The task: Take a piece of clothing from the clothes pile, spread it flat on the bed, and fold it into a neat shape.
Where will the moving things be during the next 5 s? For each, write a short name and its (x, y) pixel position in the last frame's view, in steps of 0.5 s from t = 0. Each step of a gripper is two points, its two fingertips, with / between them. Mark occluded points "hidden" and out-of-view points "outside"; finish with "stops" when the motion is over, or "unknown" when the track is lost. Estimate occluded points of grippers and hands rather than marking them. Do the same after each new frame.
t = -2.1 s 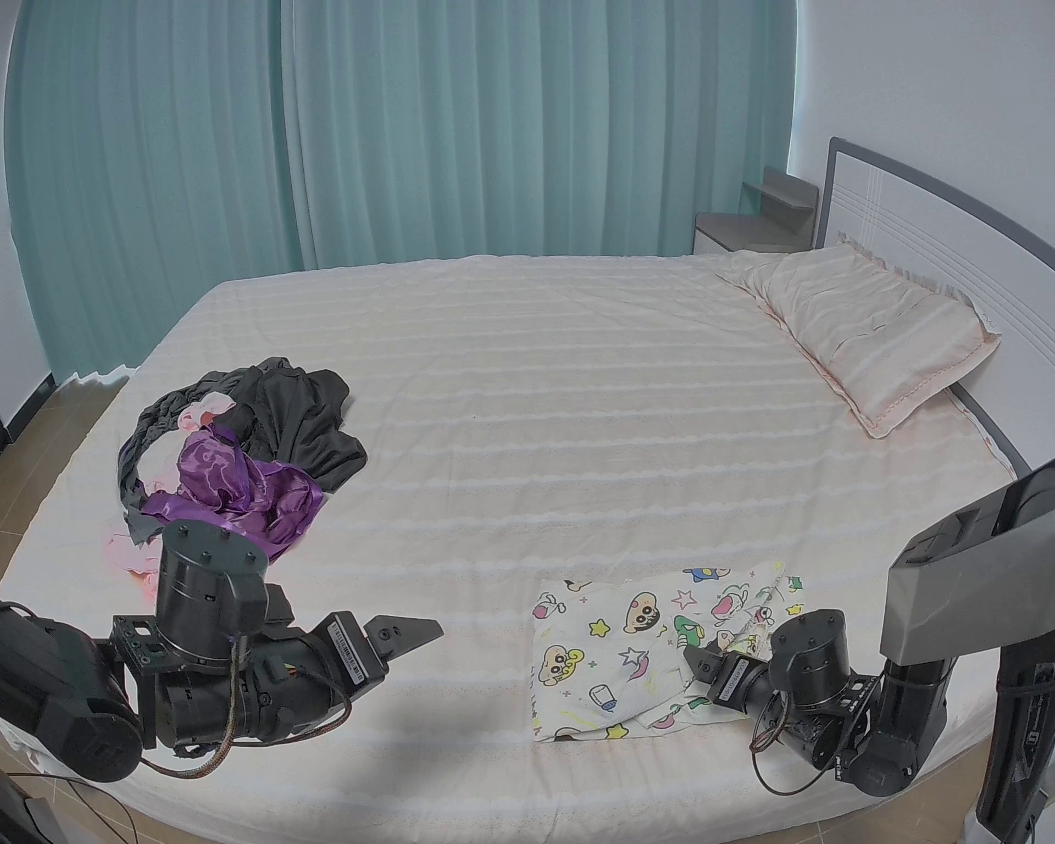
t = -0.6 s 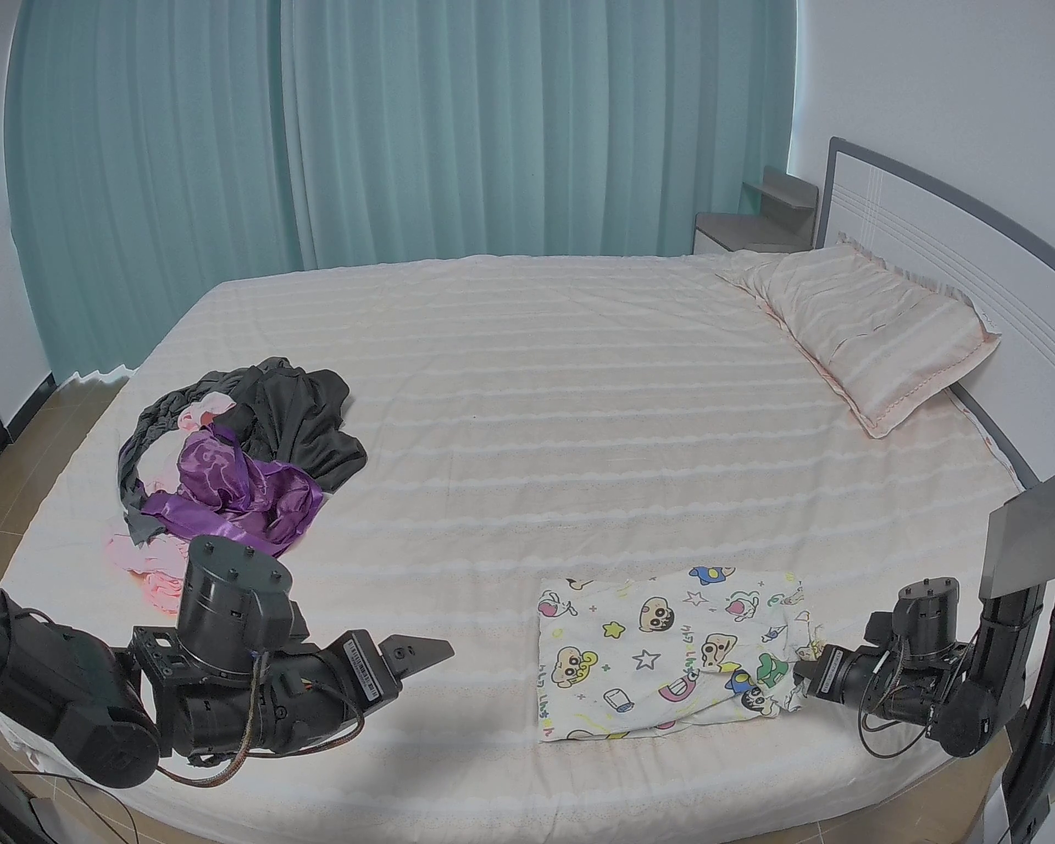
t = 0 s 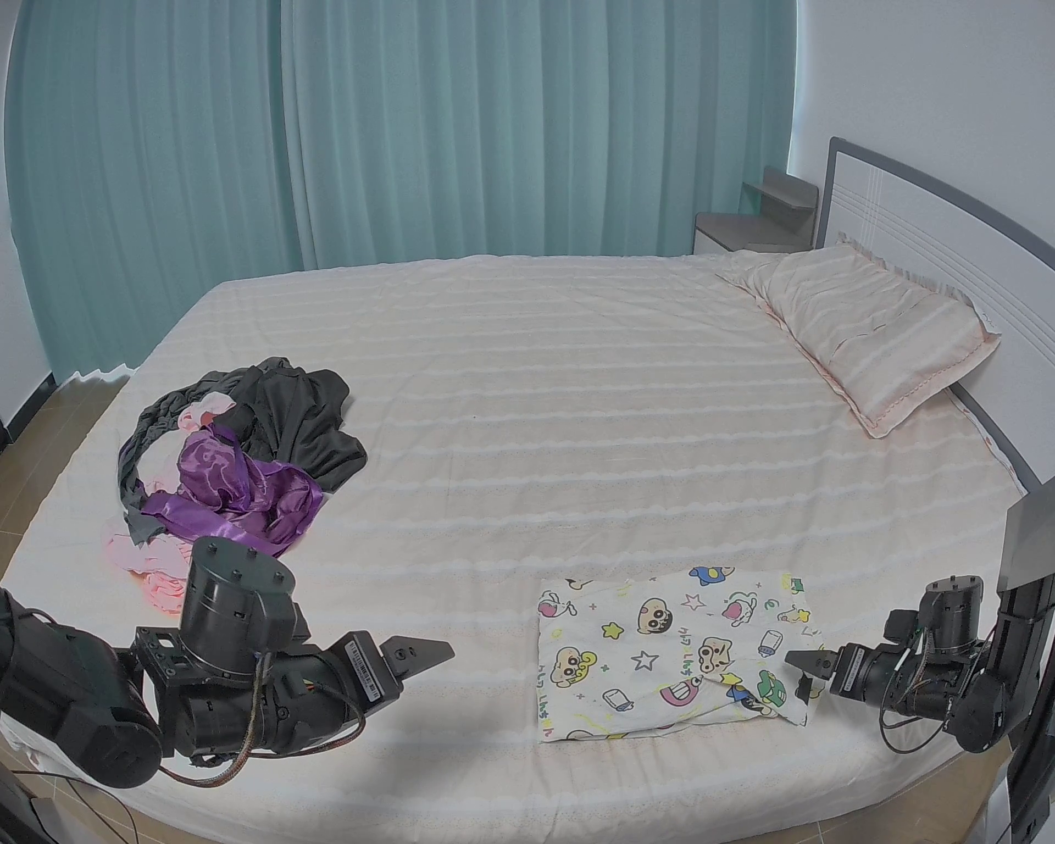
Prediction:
white cartoon-print garment: (678, 651) (678, 651) (679, 651) (679, 651) (679, 651) (679, 651) (680, 651) (682, 648) (681, 647) (672, 648) (651, 651)
robot's left gripper: (375, 699)/(448, 653) (375, 699)/(449, 653) (375, 701)/(449, 655) (376, 702)/(449, 656) (380, 699)/(453, 653) (385, 704)/(459, 659) (387, 707)/(461, 663) (387, 709)/(461, 666) (394, 707)/(468, 664) (404, 701)/(475, 654) (421, 706)/(493, 663)
robot's right gripper: (790, 656)/(839, 672) (776, 689)/(823, 700) (812, 697)/(814, 698) (824, 685)/(837, 687) (816, 607)/(858, 621) (778, 556)/(815, 585) (772, 578)/(784, 587) (786, 560)/(788, 562) (774, 543)/(809, 570) (798, 574)/(838, 606) (796, 578)/(837, 608)

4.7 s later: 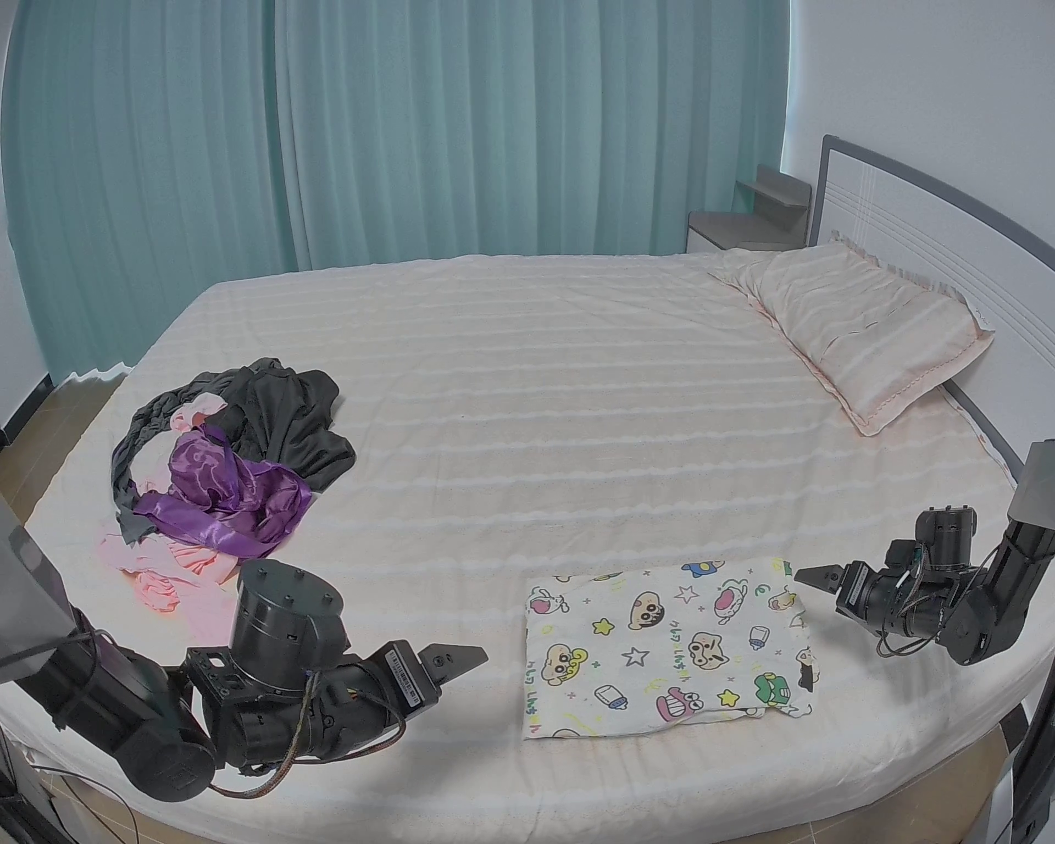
white cartoon-print garment: (666, 648) (642, 652) (618, 657) (603, 660) (602, 660) (600, 661) (598, 660) (595, 652) (591, 645) stops
robot's left gripper: (410, 702)/(481, 657) (441, 696)/(513, 653) (421, 681)/(491, 648) (440, 670)/(506, 641) (462, 675)/(526, 649) (488, 667)/(492, 666) (480, 664)/(483, 663) (477, 636)/(480, 634) (472, 636)/(475, 634) (462, 631)/(465, 629) (458, 642)/(461, 640)
robot's right gripper: (798, 576)/(838, 607) (787, 593)/(829, 622) (737, 621)/(784, 641) (700, 639)/(748, 653) (683, 654)/(717, 662) (693, 654)/(697, 655) (688, 652)/(692, 653) (687, 648)/(690, 649) (686, 642)/(689, 644) (684, 629)/(688, 630) (681, 631)/(684, 632)

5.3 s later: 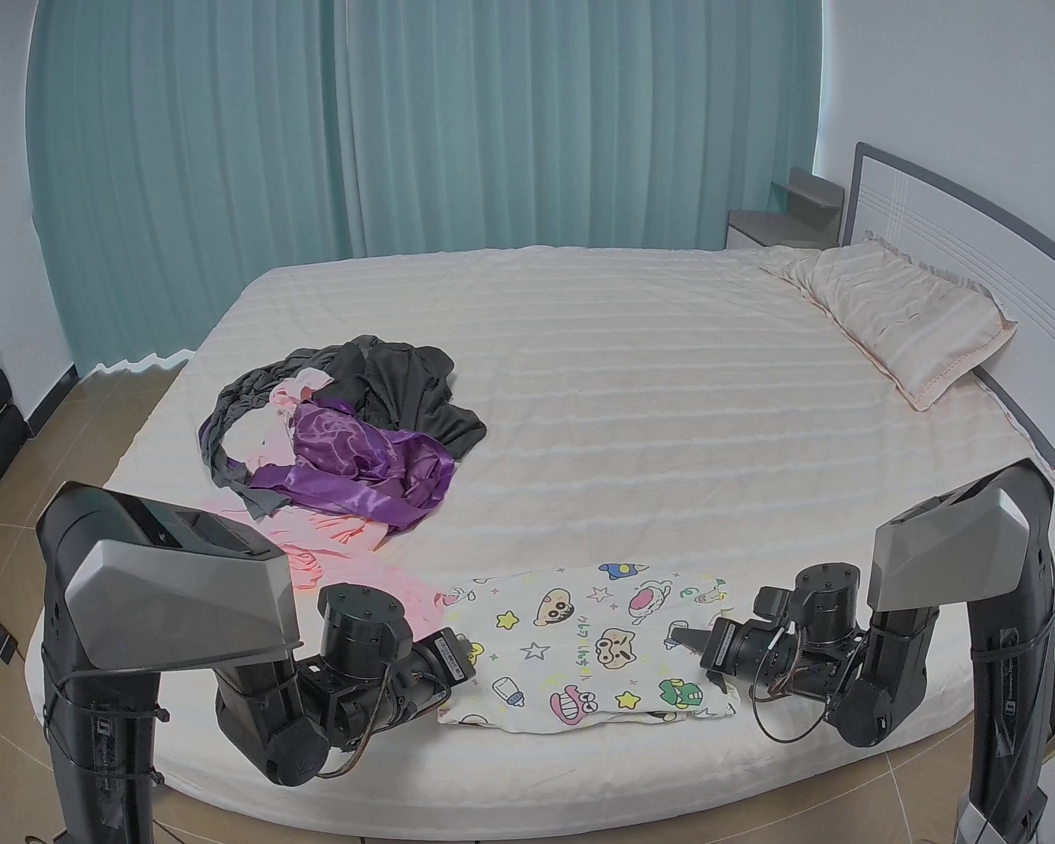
robot's left gripper: (457, 643)/(461, 641) (462, 655)/(465, 653) (424, 680)/(488, 651) (411, 667)/(462, 625) stops
robot's right gripper: (682, 629)/(685, 631) (688, 628)/(692, 629) (700, 612)/(746, 633) (708, 690)/(760, 692) (730, 723)/(733, 722) (758, 729)/(760, 729) (745, 704)/(791, 690) (713, 593)/(765, 602) (690, 572)/(727, 587) (713, 576)/(716, 578) (714, 564)/(726, 569)

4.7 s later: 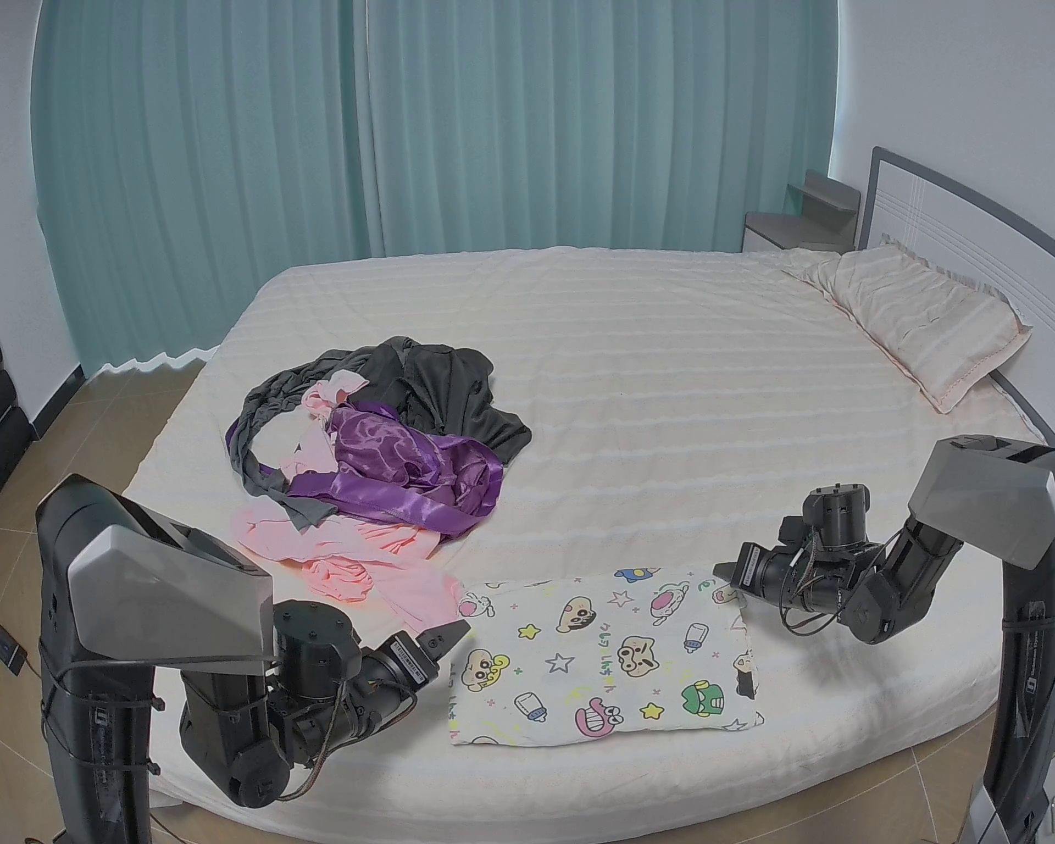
robot's left gripper: (413, 667)/(464, 625) (412, 666)/(464, 625) (362, 600)/(414, 554) (234, 514)/(291, 472) (83, 504)/(138, 478) (15, 614)/(80, 637) outside/(7, 651) outside/(63, 698) (43, 693)/(117, 737) (46, 697)/(123, 742) (46, 702)/(121, 740)
robot's right gripper: (718, 569)/(720, 570) (703, 550)/(743, 569) (755, 482)/(802, 515) (855, 494)/(902, 519) (950, 566)/(996, 563) (980, 688)/(1033, 654) (994, 713)/(1054, 670) (1010, 697)/outside (982, 724)/(1043, 675) (990, 712)/(1047, 673) (991, 711)/(1047, 672)

